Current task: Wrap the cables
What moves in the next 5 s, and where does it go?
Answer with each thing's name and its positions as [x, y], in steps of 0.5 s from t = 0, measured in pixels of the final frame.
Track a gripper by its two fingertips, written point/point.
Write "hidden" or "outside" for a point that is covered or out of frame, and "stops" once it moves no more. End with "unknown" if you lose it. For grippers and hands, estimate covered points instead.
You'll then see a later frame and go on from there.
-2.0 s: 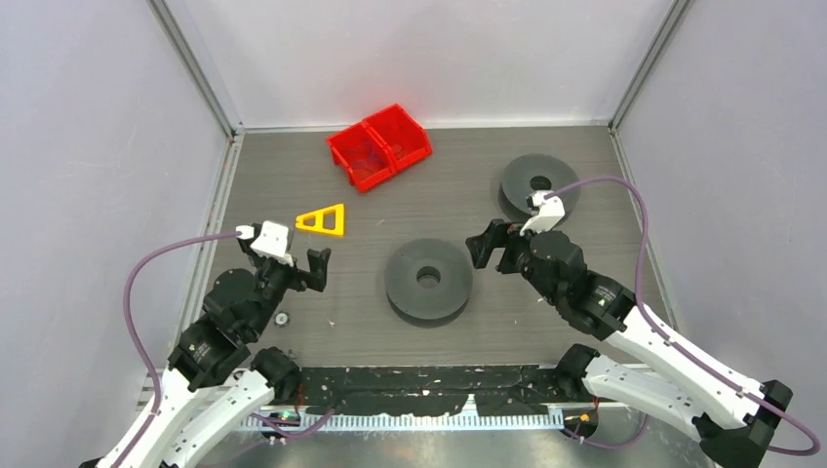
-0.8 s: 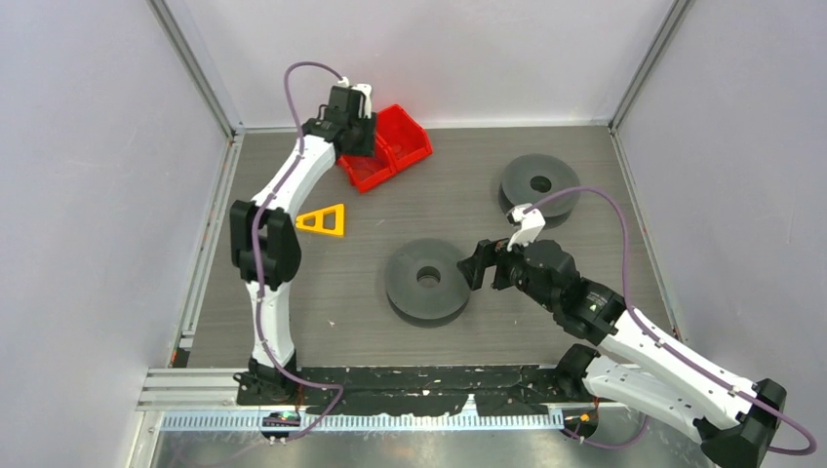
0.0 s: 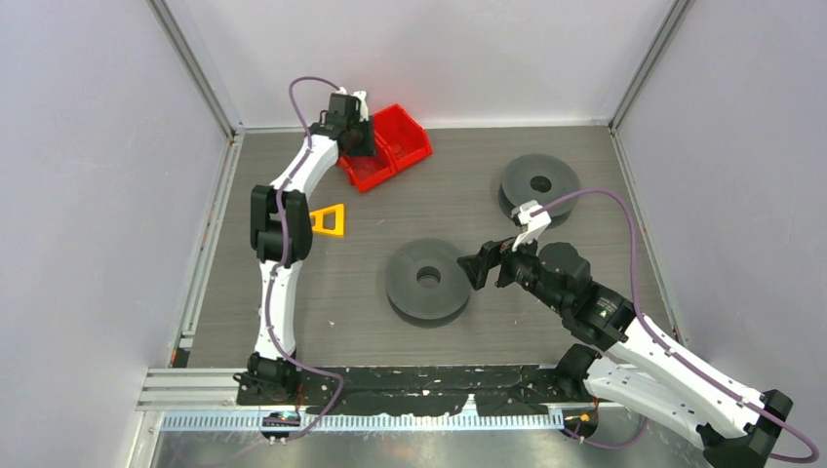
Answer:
dark grey spool: [428, 281] [428, 281] [428, 281] [428, 281] [436, 274] [459, 258] [458, 254] [452, 255] stops
thin purple cable: [367, 159] [368, 151] [376, 160] [365, 250] [354, 277] [354, 277] [354, 277] [354, 277] [354, 277] [353, 276] [347, 267]
robot's left gripper: [372, 153]/[378, 153] [379, 141]/[380, 141] [357, 111]/[358, 111] [344, 220]/[345, 220] [321, 229]/[321, 230] stops
robot's right gripper: [459, 259]/[492, 244] [461, 255]/[494, 242] [449, 258]/[482, 250] [458, 269]/[490, 266] [448, 283]/[465, 281] [469, 246]/[470, 246] [454, 253]/[461, 253] [442, 255]/[452, 255] [431, 253]/[442, 254] [431, 246]/[445, 248] [439, 224]/[464, 221]

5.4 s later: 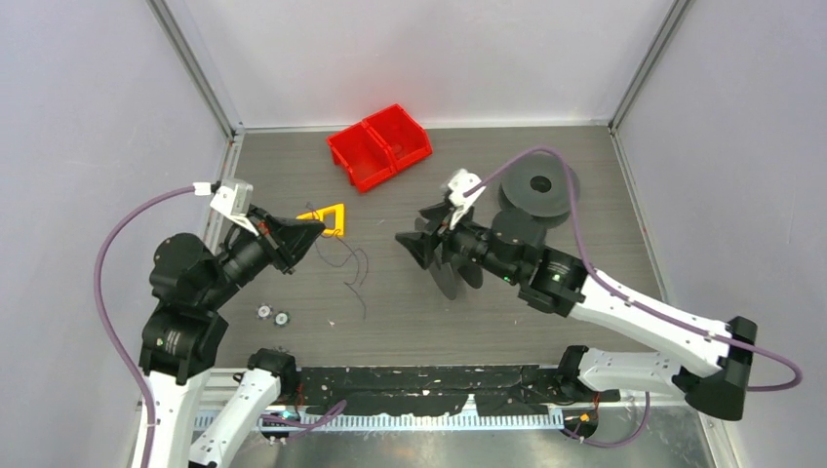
thin purple cable: [342, 260] [351, 278] [364, 289] [385, 284] [410, 281] [421, 274] [432, 267] [441, 266] [451, 252] [463, 230] [472, 209]
robot's left gripper: [324, 220]/[325, 221] [336, 237]/[336, 237] [342, 241]/[342, 242] [332, 230]/[345, 238] [351, 262]/[371, 273] [388, 292]/[401, 314] [402, 292]/[411, 320] [415, 310]/[419, 340] [414, 323]/[414, 324] [427, 264]/[428, 264] [443, 230]/[444, 230]
robot's right gripper: [397, 235]/[419, 211] [351, 277]/[366, 245] [343, 263]/[361, 235] [370, 232]/[371, 231] [394, 201]/[394, 201] [405, 193]/[406, 192] [413, 184]/[414, 184] [425, 183]/[425, 182] [440, 178]/[441, 178] [519, 124]/[521, 124] [502, 155]/[527, 157]

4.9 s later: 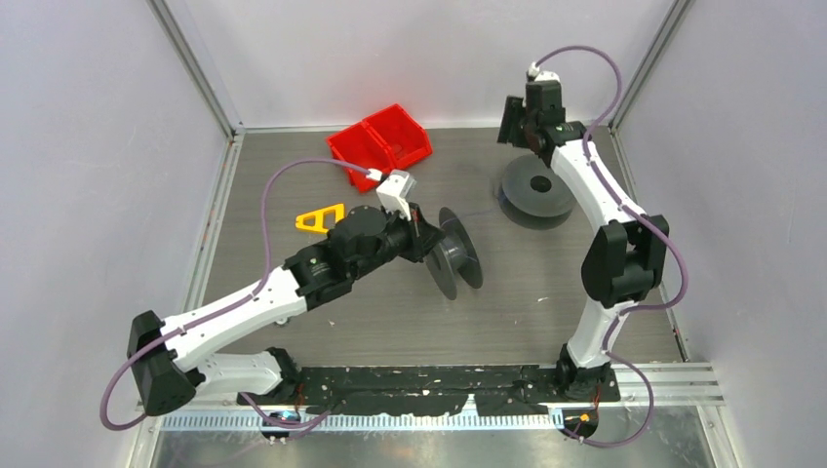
dark grey spool: [451, 253] [450, 254] [448, 258] [447, 261] [449, 260] [453, 258] [455, 257] [456, 257] [461, 255] [466, 252] [472, 250]
robot's left gripper: [444, 232]/[445, 232] [440, 226]/[441, 226] [429, 231]/[430, 231] [430, 240]/[431, 240] [431, 243]/[431, 244] [434, 249]/[434, 249] [438, 246]/[439, 247] [442, 248]/[443, 249] [430, 239]/[440, 252] [428, 235]/[440, 252] [438, 235]/[448, 251]
robot's right gripper: [501, 136]/[524, 139] [500, 203]/[525, 202] [456, 269]/[475, 263] [459, 263]/[477, 259] [461, 262]/[479, 258] [466, 237]/[486, 223] [451, 245]/[461, 218] [447, 239]/[447, 234] [452, 223]/[452, 222] [458, 222]/[458, 221] [468, 218]/[468, 217]

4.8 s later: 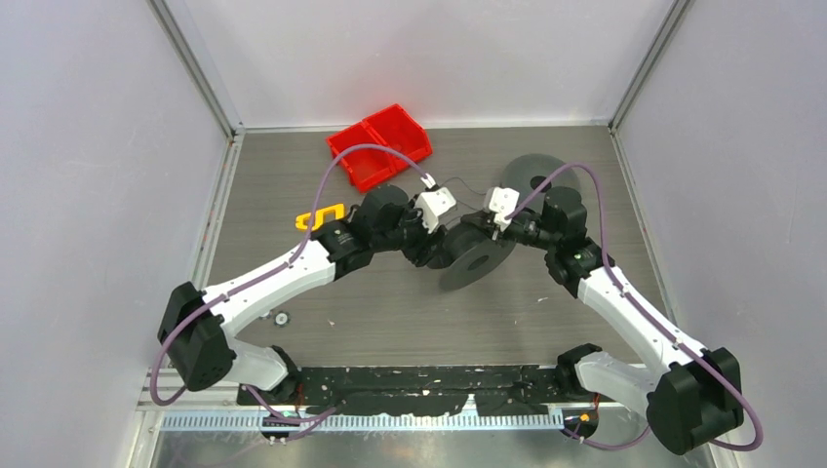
dark grey spool: [469, 251] [474, 248] [478, 244] [479, 244] [479, 244] [479, 244] [479, 244] [480, 244] [475, 242] [441, 237] [387, 233]
thin purple cable: [472, 202] [474, 203] [477, 203] [477, 203] [477, 203] [477, 203] [477, 203] [477, 203] [474, 203] [463, 205] [447, 215]
robot's left gripper: [433, 232]/[444, 250] [443, 235]/[452, 248] [452, 235]/[457, 241] [454, 235]/[460, 243] [455, 235]/[461, 245] [454, 230]/[461, 242] [454, 231]/[458, 238] [455, 234]/[459, 240] [459, 235]/[459, 236] [416, 232]/[417, 232] [356, 239]/[357, 239]
robot's right gripper: [463, 218]/[463, 217] [472, 215]/[472, 214] [477, 214]/[478, 214] [481, 213]/[481, 212] [485, 213]/[485, 212] [486, 213]/[486, 213] [486, 213]/[486, 213] [486, 214]/[486, 213] [485, 214]/[488, 210] [485, 211]/[504, 186] [458, 242]/[469, 213]

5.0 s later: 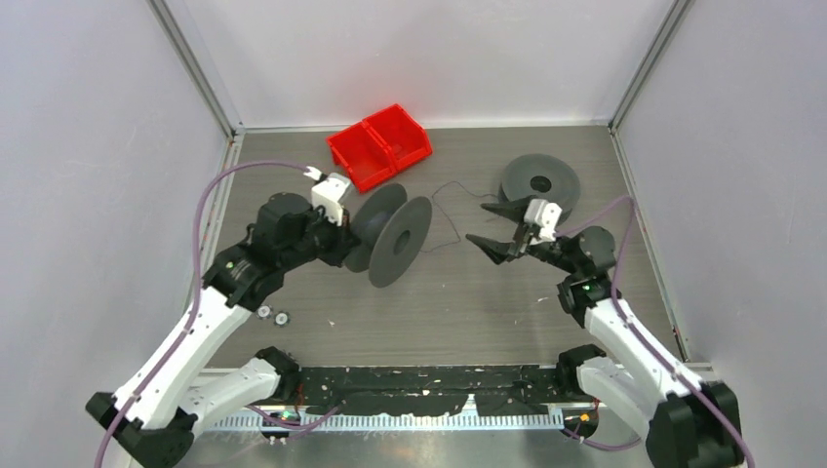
dark grey spool: [388, 234] [379, 226] [371, 220] [364, 215] [356, 203] [332, 166] [323, 173] [345, 218] [363, 254] [365, 233] [366, 223]
thin purple cable: [448, 215] [438, 216] [430, 218] [424, 222] [418, 226] [382, 257] [370, 274] [386, 269] [400, 234] [405, 254] [394, 262]
robot's left gripper: [360, 239]/[361, 239] [343, 239]/[344, 240] [337, 232]/[338, 232] [333, 231]/[334, 232] [325, 221]/[326, 221] [307, 193]/[308, 193] [300, 186]/[301, 185] [325, 223]/[326, 224] [337, 257]/[338, 257] [330, 242]/[331, 243] [330, 234]/[331, 235]
robot's right gripper: [467, 234]/[480, 205] [421, 272]/[424, 242] [408, 267]/[412, 241] [411, 252]/[418, 222] [398, 269]/[401, 246] [376, 317]/[375, 299] [372, 324]/[372, 323] [359, 271]/[359, 270] [399, 202]/[399, 201] [413, 251]/[415, 239] [398, 275]/[400, 248]

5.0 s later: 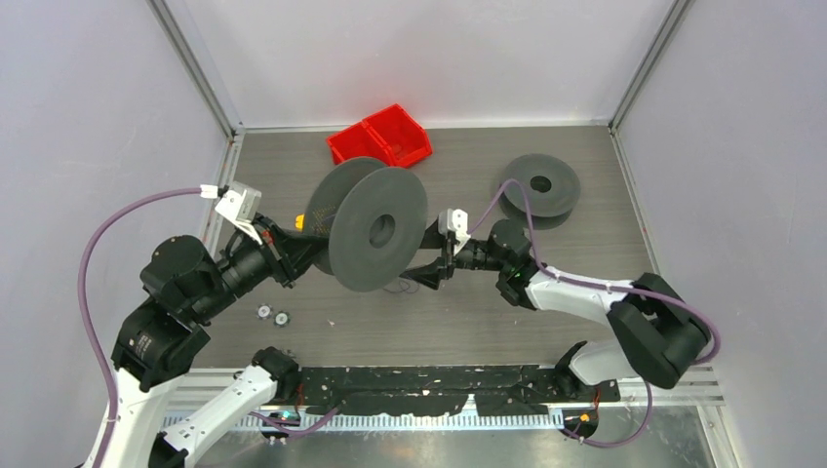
dark grey spool: [366, 224] [365, 217] [362, 206] [351, 186] [351, 202] [361, 244] [356, 233] [353, 235] [349, 248] [344, 232] [342, 184]
thin purple cable: [394, 262] [388, 260] [381, 255] [368, 252] [362, 248] [383, 225] [389, 232] [397, 246] [411, 253] [402, 259] [389, 264]
robot's left gripper: [330, 235]/[331, 235] [330, 228]/[331, 228] [329, 223]/[330, 223] [318, 193]/[319, 193] [328, 210]/[329, 210] [335, 250]/[337, 250] [329, 241]/[331, 241] [334, 235]/[335, 236] [324, 257]/[325, 258] [316, 246]/[317, 246] [312, 192]/[313, 192]
robot's right gripper: [399, 273]/[402, 245] [393, 293]/[390, 263] [387, 287]/[390, 260] [382, 300]/[382, 299] [367, 283]/[367, 282] [388, 211]/[388, 211] [408, 249]/[409, 247] [410, 241]/[410, 240] [433, 209]/[434, 209] [438, 231]/[439, 230] [426, 288]/[426, 287]

